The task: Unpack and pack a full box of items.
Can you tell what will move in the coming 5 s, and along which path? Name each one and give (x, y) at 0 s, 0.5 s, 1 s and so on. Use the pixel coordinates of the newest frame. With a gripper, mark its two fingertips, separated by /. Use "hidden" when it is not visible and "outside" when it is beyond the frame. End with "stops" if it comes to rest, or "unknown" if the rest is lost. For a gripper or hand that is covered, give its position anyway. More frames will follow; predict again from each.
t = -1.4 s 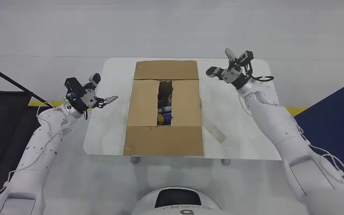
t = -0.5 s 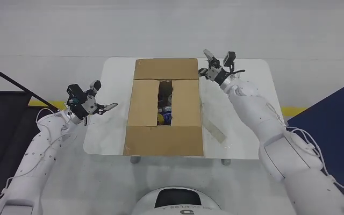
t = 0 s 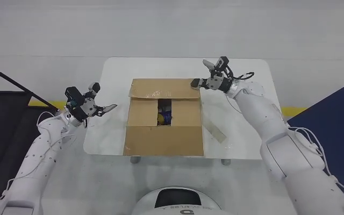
robot's left gripper: (97, 83)/(117, 107) (108, 93)/(122, 123) (119, 115)/(126, 147) (113, 99)/(127, 132) (117, 81)/(135, 111) (120, 73)/(139, 100) stops
robot's right gripper: (203, 59)/(191, 83) (202, 65)/(193, 85) (202, 65)/(193, 85) (202, 65)/(193, 85) (202, 65)/(193, 85) (202, 65)/(193, 85) (202, 65)/(193, 85) (217, 70)/(208, 81) (219, 71)/(210, 81) (213, 93)/(215, 92) (214, 99)/(225, 92)

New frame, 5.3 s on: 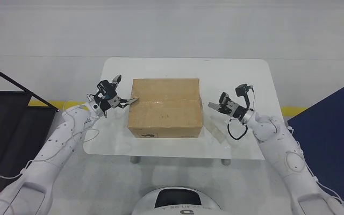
clear packing tape strip: (212, 128) (212, 115) (212, 102) (214, 95) (215, 98) (210, 105) (206, 113) (204, 116) (205, 109) (210, 98) (207, 94)
robot's right gripper: (208, 104)/(220, 95) (195, 125)/(213, 105) (192, 109)/(216, 94) (204, 96)/(233, 88) (208, 97)/(241, 90) (176, 105)/(214, 89) (177, 113)/(211, 93) (211, 115)/(242, 102) (193, 114)/(218, 97) (196, 97)/(224, 85) (200, 94)/(234, 85)

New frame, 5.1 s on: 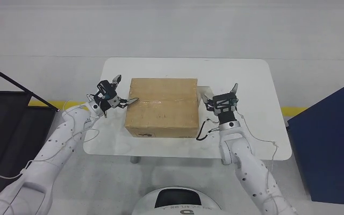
clear packing tape strip: (206, 93) (184, 95) (174, 103) (174, 103) (173, 103) (172, 103) (172, 103) (172, 103) (174, 103) (175, 103) (177, 104)
robot's left gripper: (120, 75)/(139, 101) (120, 75)/(139, 101) (120, 75)/(139, 101) (120, 75)/(139, 101) (120, 75)/(139, 101) (116, 71)/(137, 96) (89, 70)/(116, 92) (110, 77)/(130, 99) (119, 75)/(138, 99) (122, 75)/(140, 99) (124, 75)/(142, 99)
robot's right gripper: (199, 92)/(234, 83) (170, 90)/(206, 77) (132, 107)/(162, 87) (135, 111)/(164, 86) (187, 113)/(214, 91) (205, 111)/(228, 94) (206, 107)/(209, 98) (202, 105)/(199, 100) (204, 104)/(197, 100) (215, 86)/(204, 97) (223, 87)/(207, 96)

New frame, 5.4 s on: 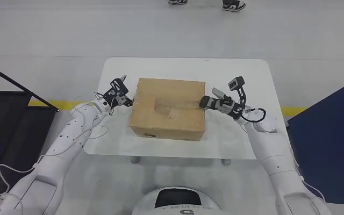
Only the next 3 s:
robot's left gripper: (125, 75)/(143, 99) (125, 75)/(143, 99) (109, 68)/(132, 93) (140, 87)/(154, 119) (149, 81)/(163, 112) (151, 78)/(164, 108) (121, 63)/(145, 89)
robot's right gripper: (213, 89)/(200, 100) (205, 88)/(195, 101) (203, 89)/(194, 101) (205, 89)/(195, 101) stops

